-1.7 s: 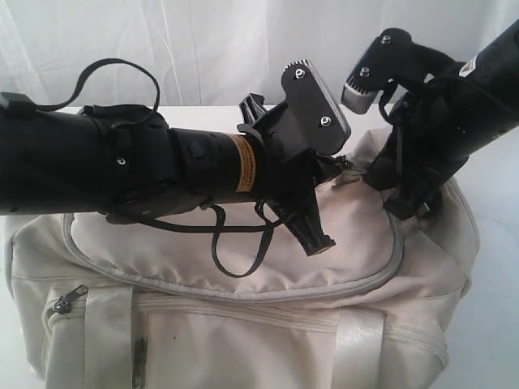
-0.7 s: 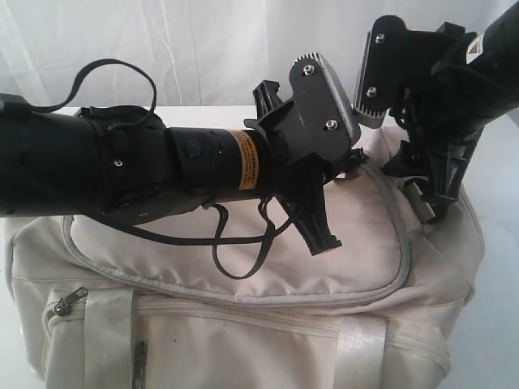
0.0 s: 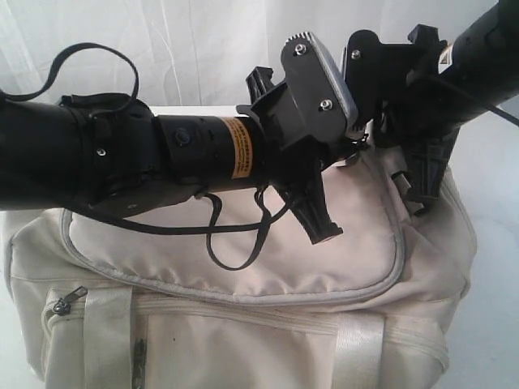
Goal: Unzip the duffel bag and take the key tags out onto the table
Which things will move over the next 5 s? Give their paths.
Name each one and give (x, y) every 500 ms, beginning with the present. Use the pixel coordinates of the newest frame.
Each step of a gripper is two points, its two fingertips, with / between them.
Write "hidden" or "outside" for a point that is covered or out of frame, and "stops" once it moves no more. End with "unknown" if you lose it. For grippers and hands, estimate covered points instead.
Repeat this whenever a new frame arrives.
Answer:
robot's left gripper: (352, 142)/(358, 150) (340, 146)/(345, 153) (343, 130)/(348, 137) (390, 196)/(395, 207) (396, 221)/(403, 234) (389, 222)/(395, 235) (394, 221)/(400, 234) (402, 216)/(408, 229) (389, 241)/(393, 248) (434, 220)/(439, 228) (448, 165)/(453, 172)
robot's right gripper: (376, 144)/(376, 143) (400, 122)/(400, 122) (463, 46)/(463, 46) (490, 66)/(490, 66) (416, 138)/(467, 143) (401, 164)/(459, 176) (386, 185)/(435, 198) (395, 178)/(399, 179) (379, 158)/(382, 159) (379, 150)/(382, 151) (383, 146)/(386, 147)

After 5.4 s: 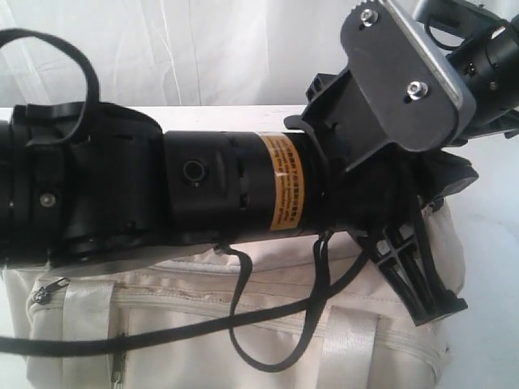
robot's left gripper: (480, 171)/(486, 177) (472, 179)/(478, 186) (446, 130)/(503, 210) (270, 255)/(321, 309) (454, 300)/outside (430, 273)/(503, 334) (435, 270)/(481, 307) (459, 310)/(464, 315) (408, 326)/(459, 383) (409, 272)/(475, 339) (404, 261)/(468, 321)
robot's right gripper: (384, 149)/(388, 150) (374, 134)/(410, 138) (500, 106)/outside (490, 334)/outside (483, 283)/(516, 243) (498, 279)/outside (498, 279)/outside (472, 193)/(517, 165) (474, 182)/outside stops

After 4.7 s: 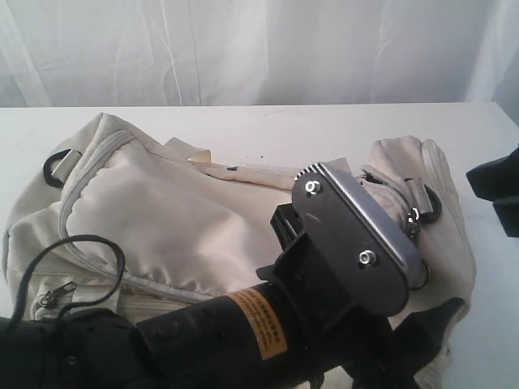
robot's left gripper: (408, 249)/(477, 314) (412, 263)/(458, 306) (415, 274)/(456, 313) (431, 309)/(436, 314) (400, 307)/(449, 367) (396, 273)/(451, 329) (398, 253)/(446, 297) (412, 258)/(424, 269) (415, 292)/(425, 302) (416, 303)/(426, 315) (414, 326)/(424, 338)
robot's right gripper: (475, 184)/outside (475, 185)/outside (477, 193)/outside (400, 185)/(458, 164) (400, 171)/(458, 151) (400, 171)/(459, 151) (401, 173)/(459, 153) (401, 173)/(459, 153) (380, 184)/(437, 171) (383, 227)/(418, 220) (404, 211)/(412, 210)

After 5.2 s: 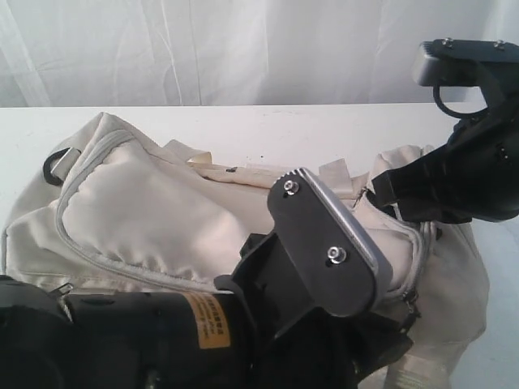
cream duffel bag: (244, 261) (244, 260) (245, 259) (248, 257) (250, 256) (250, 257) (248, 256) (253, 259) (259, 259) (262, 259) (271, 261)
robot's left gripper: (410, 347)/(420, 359) (332, 365)/(340, 377) (226, 290)/(234, 297) (111, 199)/(120, 202) (53, 176)/(63, 178) (50, 172)/(59, 180) (47, 172)/(56, 179) (77, 178)/(86, 185) (103, 188)/(111, 196) (83, 180)/(92, 187) (66, 174)/(76, 181)
robot's right gripper: (407, 209)/(415, 209) (408, 206)/(416, 205) (418, 198)/(426, 197) (445, 170)/(454, 168) (446, 169)/(454, 165) (434, 164)/(455, 148) (340, 161)/(369, 117) (213, 214)/(250, 142) (146, 264)/(181, 198) (163, 230)/(165, 227) (213, 227)/(214, 225)

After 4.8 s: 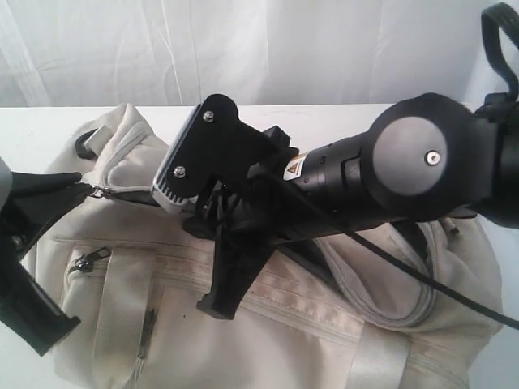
cream duffel bag: (264, 259) (282, 263) stops
robot's left gripper: (76, 177)/(85, 185) (73, 174)/(82, 181) (79, 154)/(88, 162) (98, 166)/(107, 175) (92, 164)/(101, 173) (92, 164)/(100, 172) (88, 147)/(98, 153) (96, 183)/(104, 191) (86, 171)/(95, 179) (86, 181)/(95, 188) (86, 185)/(94, 195)
robot's right gripper: (196, 228)/(197, 225) (228, 251)/(229, 249) (226, 254)/(233, 231) (163, 237)/(193, 173) (152, 235)/(181, 167) stops

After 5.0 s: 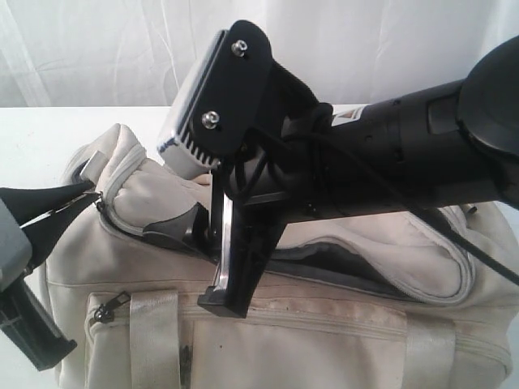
cream duffel bag: (283, 267) (283, 267) (283, 267) (283, 267) (283, 267) (283, 268) (284, 273) (283, 272) (282, 270) (276, 263) (268, 259)
robot's left gripper: (86, 185)/(94, 195) (82, 194)/(90, 203) (82, 183)/(90, 192) (84, 178)/(92, 187) (103, 188)/(110, 198) (84, 174)/(92, 183) (106, 182)/(113, 192) (105, 177)/(111, 186) (142, 151)/(147, 161) (98, 121)/(104, 130) (75, 97)/(81, 105)
robot's right gripper: (152, 235)/(180, 167) (151, 235)/(180, 167) (135, 229)/(178, 172) (133, 267)/(169, 204) (124, 248)/(130, 235) (116, 253)/(117, 250) (120, 281)/(121, 277) (125, 266)/(126, 262) (140, 246)/(141, 243) (123, 270)/(141, 220) (113, 179)/(157, 126)

